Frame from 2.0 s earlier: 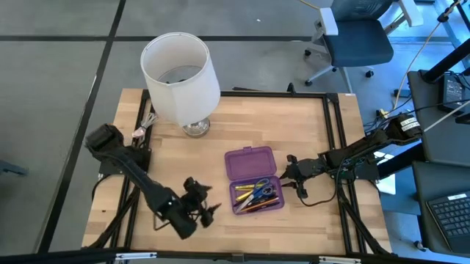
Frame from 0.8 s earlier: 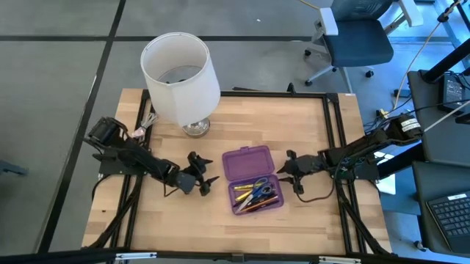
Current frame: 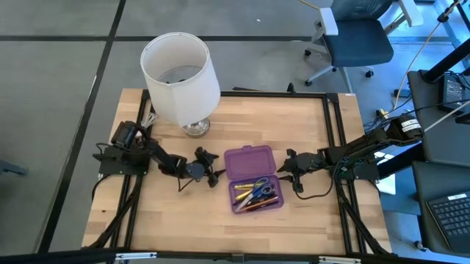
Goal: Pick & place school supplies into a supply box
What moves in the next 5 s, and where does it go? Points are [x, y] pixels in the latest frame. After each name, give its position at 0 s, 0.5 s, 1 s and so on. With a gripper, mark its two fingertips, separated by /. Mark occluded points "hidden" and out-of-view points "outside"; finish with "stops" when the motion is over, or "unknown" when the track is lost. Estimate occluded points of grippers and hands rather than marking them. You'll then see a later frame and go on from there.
purple plastic supply box: [253, 180] [254, 177] [254, 176] [255, 176] [257, 177] [259, 180] [260, 181] [263, 183] [263, 185] [262, 187] [260, 190]
robot's left gripper: [219, 158]/[226, 170] [222, 155]/[228, 168] [226, 153]/[231, 166] [229, 150]/[233, 165] [235, 157]/[236, 172] [236, 156]/[236, 172] [236, 158]/[236, 174] [241, 161]/[238, 176] stops

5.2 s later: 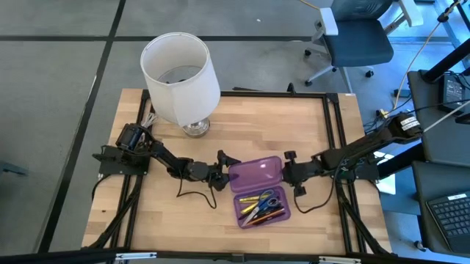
purple plastic supply box: [259, 191] [259, 193] [262, 200] [263, 206] [264, 209] [265, 210] [267, 210] [267, 210] [267, 210] [269, 209] [271, 206]
robot's left gripper: [242, 163]/[240, 175] [242, 165]/[240, 177] [247, 174]/[246, 185] [250, 189]/[250, 198] [252, 197]/[248, 215] [248, 210]/[243, 228] [238, 207]/[240, 221] [245, 186]/[247, 200] [233, 198]/[236, 212] [239, 207]/[242, 222] [244, 196]/[246, 210]
robot's right gripper: [280, 180]/[279, 174] [289, 182]/[288, 175] [292, 180]/[290, 173] [292, 180]/[290, 173] [293, 180]/[291, 173] [300, 192]/[296, 186] [300, 199]/[296, 194] [295, 202]/[291, 196] stops

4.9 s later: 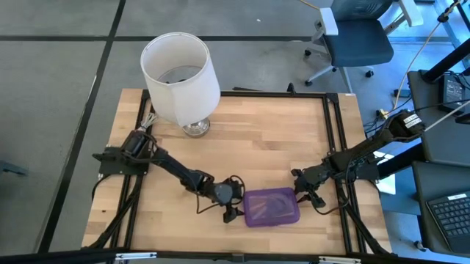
robot's left gripper: [244, 197]/[246, 211] [243, 193]/[245, 208] [246, 184]/[249, 200] [264, 184]/[266, 202] [271, 189]/[272, 208] [267, 187]/[269, 204] [266, 183]/[267, 201] [249, 182]/[251, 202] [223, 184]/[217, 201] [203, 160]/[199, 176] [202, 151]/[200, 167]
robot's right gripper: [295, 203]/[292, 197] [297, 202]/[294, 196] [301, 198]/[299, 192] [299, 194]/[297, 188] [299, 194]/[297, 188] [299, 194]/[297, 188] [299, 194]/[296, 188] [305, 194]/[301, 188] [305, 183]/[302, 176] [302, 177]/[299, 170] [298, 171]/[296, 164]

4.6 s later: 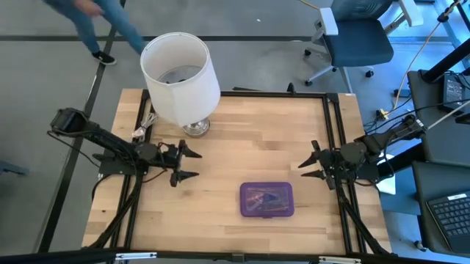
robot's left gripper: [203, 158]/[200, 174] [201, 147]/[200, 162] [194, 138]/[195, 153] [193, 137]/[194, 151] [192, 134]/[194, 149] [192, 135]/[194, 150] [192, 133]/[194, 147] [189, 129]/[192, 135] [185, 123]/[188, 128] [182, 122]/[184, 128] [182, 122]/[185, 128]
robot's right gripper: [301, 176]/[299, 169] [297, 171]/[296, 164] [304, 167]/[302, 160] [301, 168]/[299, 161] [297, 162]/[296, 155] [297, 155]/[296, 148] stops

